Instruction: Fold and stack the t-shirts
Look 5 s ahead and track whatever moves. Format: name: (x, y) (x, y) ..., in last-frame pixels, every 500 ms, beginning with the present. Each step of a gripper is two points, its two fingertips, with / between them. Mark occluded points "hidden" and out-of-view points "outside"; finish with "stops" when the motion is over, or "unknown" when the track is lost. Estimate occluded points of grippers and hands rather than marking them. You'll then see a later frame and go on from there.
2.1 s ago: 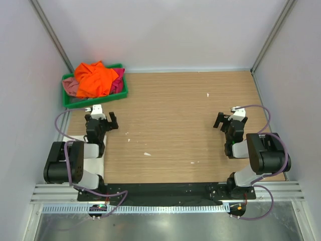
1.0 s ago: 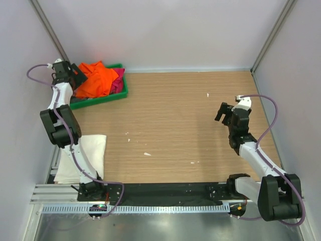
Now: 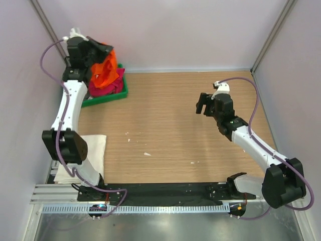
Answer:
orange t-shirt: (101, 67) (166, 120) (167, 123) (167, 123) (167, 123) (170, 124) (179, 126) (180, 123) stops
robot's left gripper: (112, 47)/(112, 47) (135, 118)/(149, 114) (138, 133)/(151, 131) (134, 125)/(143, 122) (125, 135)/(135, 131) (122, 134)/(134, 131) (121, 133)/(133, 130) (130, 126)/(137, 125) (132, 123)/(139, 123) (136, 119)/(137, 119) (135, 121)/(135, 121)
robot's right gripper: (198, 104)/(213, 105) (195, 111)/(210, 113) (180, 136)/(192, 137) (155, 136)/(164, 136) (163, 139)/(167, 138) (179, 138)/(179, 138) (213, 97)/(217, 98) (194, 119)/(201, 120) (188, 136)/(194, 137) (181, 146)/(188, 146) (184, 152)/(189, 152)

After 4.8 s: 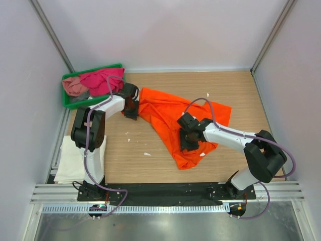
orange t-shirt: (181, 122) (182, 122) (183, 122) (185, 121) (184, 126) (186, 126) (188, 99) (185, 60) (191, 48) (180, 94) (177, 111)
robot's left gripper: (136, 119)/(136, 119) (134, 124)/(134, 124) (134, 123)/(134, 123) (131, 119)/(131, 119) (128, 139)/(128, 139) (130, 139)/(130, 139) (132, 94)/(132, 94) (128, 36)/(128, 36) (121, 31)/(121, 31) (117, 97)/(117, 97) (102, 137)/(114, 130)
robot's right gripper: (182, 150)/(188, 150) (183, 153)/(188, 153) (187, 152)/(189, 152) (200, 138)/(200, 138) (201, 149)/(203, 149) (208, 143)/(208, 143) (241, 77)/(241, 77) (253, 28)/(253, 28) (262, 23)/(262, 23) (228, 109)/(228, 109) (210, 149)/(218, 155)

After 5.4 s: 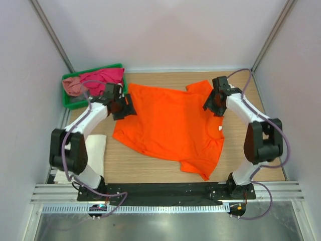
orange t-shirt: (175, 126) (178, 123) (184, 118) (184, 118) (184, 118) (183, 121) (183, 121) (179, 110) stops
robot's left gripper: (125, 118)/(136, 114) (138, 125)/(146, 121) (140, 124)/(151, 119) (133, 130)/(146, 128) (133, 132)/(145, 131) (127, 139)/(137, 136) (138, 137)/(147, 134) (135, 119)/(145, 114) (129, 133)/(139, 129) (127, 147)/(136, 144) (128, 140)/(136, 137)
robot's right gripper: (206, 110)/(214, 115) (210, 103)/(218, 106) (216, 94)/(225, 97) (192, 113)/(203, 115) (200, 136)/(212, 140) (201, 136)/(212, 140) (210, 125)/(221, 129) (206, 113)/(216, 116) (203, 130)/(211, 133) (202, 148)/(206, 149) (204, 142)/(211, 145)

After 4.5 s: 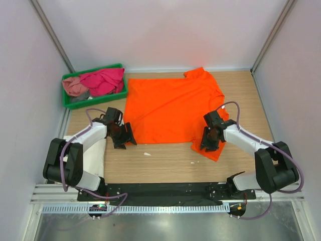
orange t-shirt: (177, 111) (177, 111) (178, 113) (180, 115) (181, 117) (181, 118) (181, 118) (181, 118) (182, 116) stops
robot's left gripper: (127, 147)/(136, 143) (128, 139)/(136, 136) (131, 139)/(134, 137) (128, 135)/(134, 132) (128, 141)/(132, 138) (127, 111)/(134, 108) (138, 92)/(141, 91) (141, 87)/(141, 86) (137, 84)/(140, 82) (135, 74)/(144, 69) (130, 126)/(138, 122)
robot's right gripper: (201, 149)/(206, 150) (205, 140)/(212, 142) (218, 142)/(221, 143) (220, 129)/(225, 131) (228, 133)/(232, 135) (224, 106)/(230, 109) (219, 87)/(219, 87) (215, 85)/(215, 85) (221, 82)/(221, 82) (227, 79)/(232, 84) (214, 127)/(222, 132)

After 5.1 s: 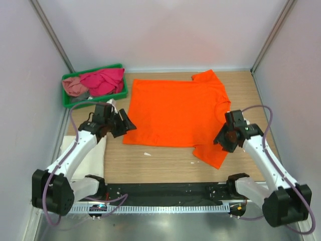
orange t-shirt: (182, 115) (182, 115) (182, 115) (182, 115) (182, 115) (182, 115) (182, 115) (181, 116) (180, 119) (177, 112) (178, 110)
robot's left gripper: (127, 132)/(135, 127) (123, 142)/(127, 137) (121, 144)/(126, 139) (122, 143)/(126, 140) (124, 142)/(124, 142) (124, 142)/(124, 142) (124, 141)/(124, 141) (123, 144)/(123, 144) (120, 146)/(120, 146) (119, 132)/(119, 132) (123, 120)/(123, 120)
robot's right gripper: (215, 143)/(223, 148) (221, 153)/(226, 157) (226, 148)/(231, 153) (226, 145)/(231, 150) (226, 148)/(231, 153) (220, 154)/(226, 160) (217, 162)/(221, 165) (222, 161)/(222, 161) (224, 161)/(224, 161) (225, 137)/(225, 137) (224, 125)/(224, 125)

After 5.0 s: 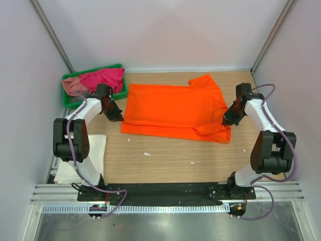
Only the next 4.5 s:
robot's left gripper: (123, 120)/(123, 120) (124, 117)/(124, 117) (125, 114)/(125, 114) (121, 116)/(128, 110) (123, 106)/(132, 101) (135, 119)/(141, 115) (136, 121)/(141, 118) (136, 123)/(140, 120) (133, 124)/(138, 121) (126, 121)/(134, 117)
robot's right gripper: (224, 124)/(224, 124) (223, 120)/(223, 120) (222, 118)/(222, 118) (221, 115)/(221, 115) (219, 105)/(224, 110) (214, 120)/(219, 125) (216, 119)/(219, 122) (216, 119)/(217, 119) (217, 112)/(217, 112) (216, 108)/(216, 108)

